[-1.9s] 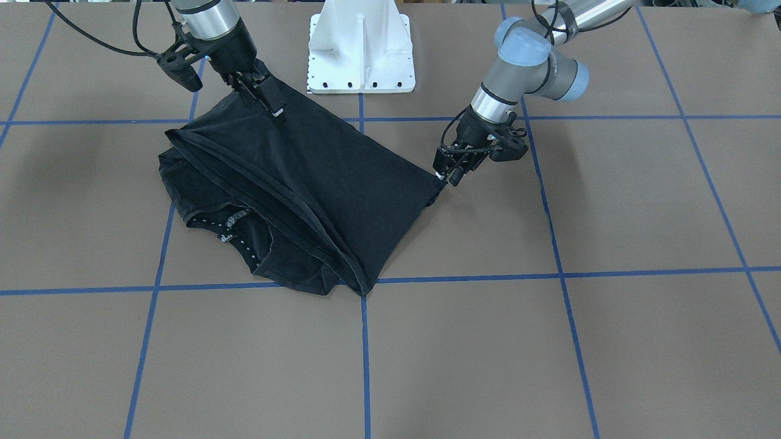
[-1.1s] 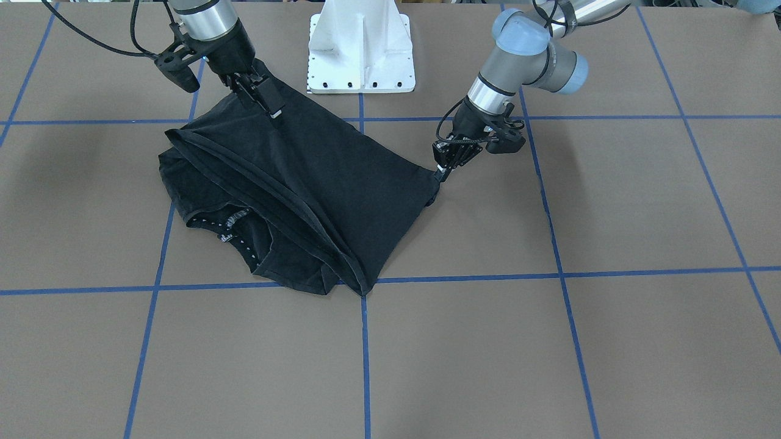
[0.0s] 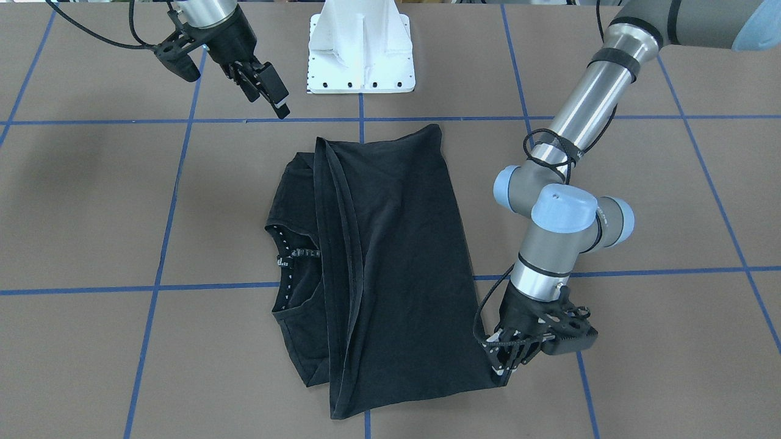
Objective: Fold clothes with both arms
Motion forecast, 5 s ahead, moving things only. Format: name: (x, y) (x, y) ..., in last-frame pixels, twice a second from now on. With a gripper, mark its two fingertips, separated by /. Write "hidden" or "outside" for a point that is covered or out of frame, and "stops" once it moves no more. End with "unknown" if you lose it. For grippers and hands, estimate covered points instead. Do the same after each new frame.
black T-shirt: (379, 273) (383, 282) (383, 283) (383, 283) (383, 283) (383, 283) (383, 283) (383, 283) (376, 271) (370, 260) (370, 260)
robot's left gripper: (499, 381)/(498, 381) (500, 402)/(481, 405) (549, 352)/(508, 353) (567, 332)/(528, 331) (579, 322)/(541, 322) stops
robot's right gripper: (286, 117)/(258, 101) (303, 123)/(274, 108) (329, 130)/(293, 125) (360, 150)/(334, 158) (351, 152)/(332, 159) (348, 150)/(333, 156) (350, 156)/(336, 161) (345, 159)/(345, 159) (320, 151)/(319, 151) (305, 135)/(305, 135) (316, 140)/(291, 138)

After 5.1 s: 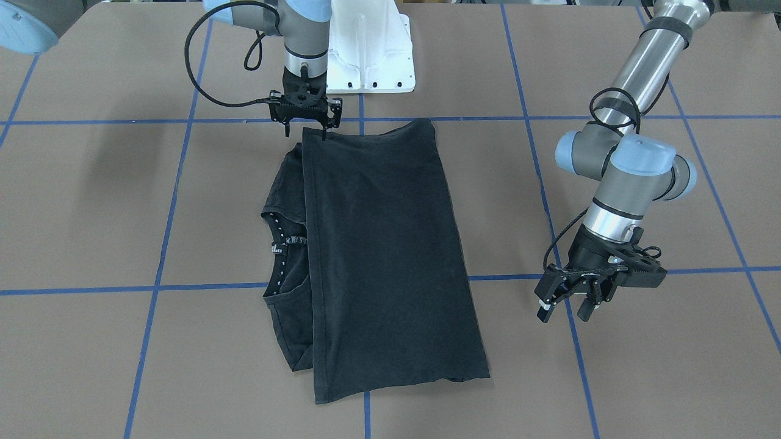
robot's left gripper: (579, 320)/(542, 320) (579, 320)/(541, 320) (577, 320)/(541, 321) (577, 319)/(541, 321) (578, 320)/(541, 321) (578, 320)/(541, 321) (572, 316)/(536, 316) (518, 222)/(493, 218) (470, 147)/(451, 143) (447, 134)/(428, 135) (430, 118)/(410, 121)
robot's right gripper: (321, 140)/(291, 137) (319, 156)/(290, 143) (314, 159)/(290, 144) (314, 158)/(292, 144) (311, 157)/(299, 149) (305, 154)/(304, 153) (304, 144)/(303, 143) (303, 136)/(302, 136) (299, 134)/(298, 133) stops

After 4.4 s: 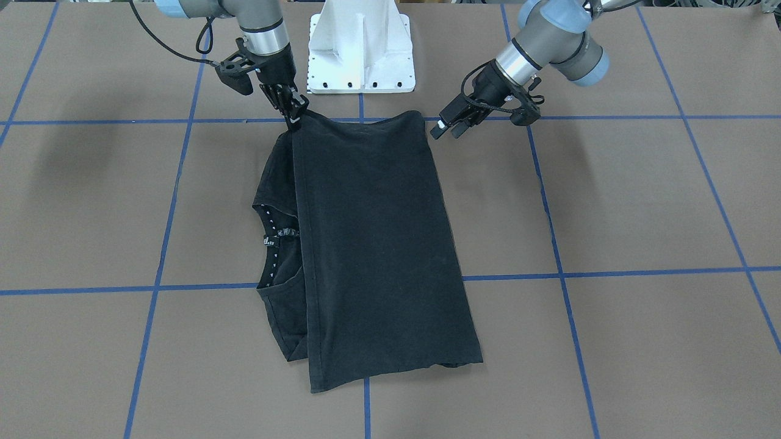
black T-shirt: (364, 250) (364, 250) (364, 250) (363, 248) (362, 239) (359, 228) (349, 185) (348, 187) (347, 209) (347, 234) (347, 249)
robot's left gripper: (451, 137)/(432, 136) (433, 121)/(413, 123) (426, 115)/(407, 118) (421, 127)/(411, 129) (414, 130)/(414, 130) (413, 109)/(413, 109) (424, 81)/(424, 81) (433, 101)/(433, 101) (432, 179)/(432, 179) (443, 238)/(442, 239) (476, 313)/(466, 325)
robot's right gripper: (296, 131)/(295, 131) (296, 131)/(295, 130) (296, 131)/(295, 130) (296, 130)/(295, 130) (296, 130)/(295, 130) (295, 113)/(294, 113) (286, 72)/(285, 71) (273, 87)/(272, 86) (283, 166)/(282, 165) (286, 248)/(285, 247) (303, 340)/(287, 321)

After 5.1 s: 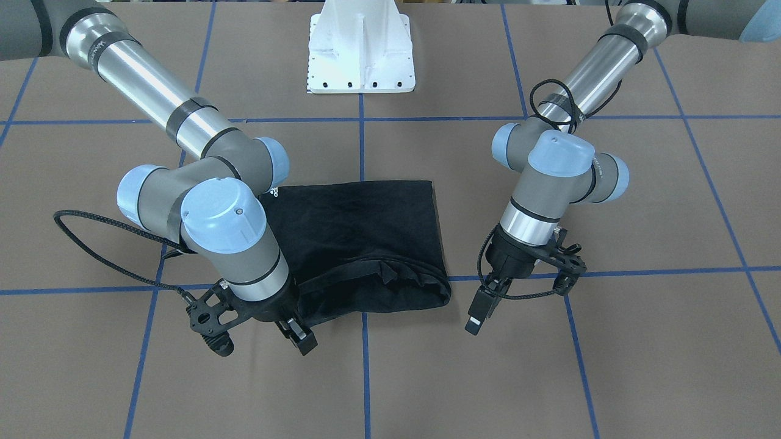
robot's left gripper: (482, 316)/(470, 331) (499, 311)/(474, 329) (592, 280)/(553, 276) (732, 253)/(686, 237) outside/(766, 206) outside outside outside outside outside outside
robot's right gripper: (305, 348)/(286, 325) (295, 362)/(264, 327) (166, 329)/(122, 313) outside outside outside outside outside outside stops

